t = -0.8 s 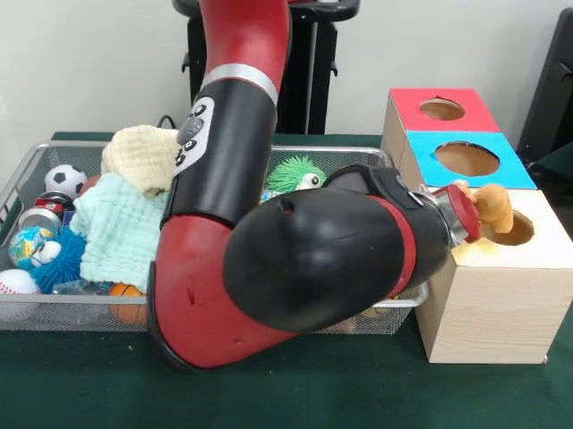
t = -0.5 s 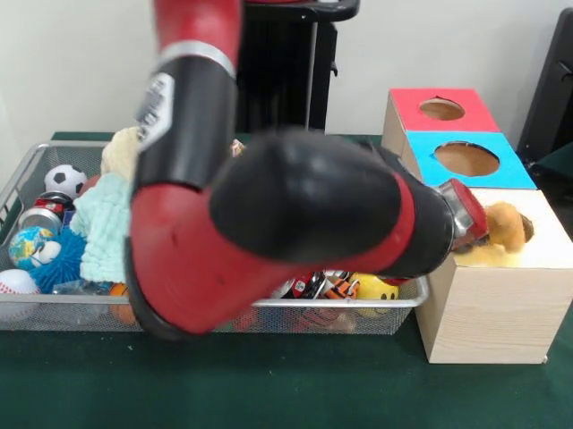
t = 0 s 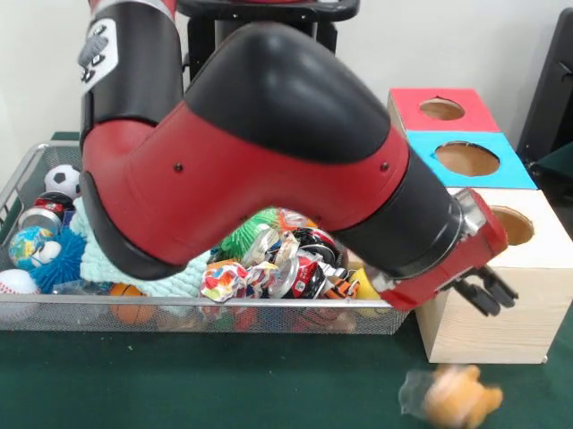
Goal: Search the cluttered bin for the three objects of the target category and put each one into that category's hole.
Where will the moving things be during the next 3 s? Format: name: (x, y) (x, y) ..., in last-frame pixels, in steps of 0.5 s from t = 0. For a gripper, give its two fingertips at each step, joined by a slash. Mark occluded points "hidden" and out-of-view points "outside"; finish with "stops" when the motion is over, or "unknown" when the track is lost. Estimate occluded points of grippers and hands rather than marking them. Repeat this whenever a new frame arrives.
gripper: (499, 312)/(499, 312) (528, 235)/(528, 235) (543, 187)/(543, 187) (515, 249)/(515, 249) (473, 325)/(473, 325) (407, 371)/(407, 371) outside

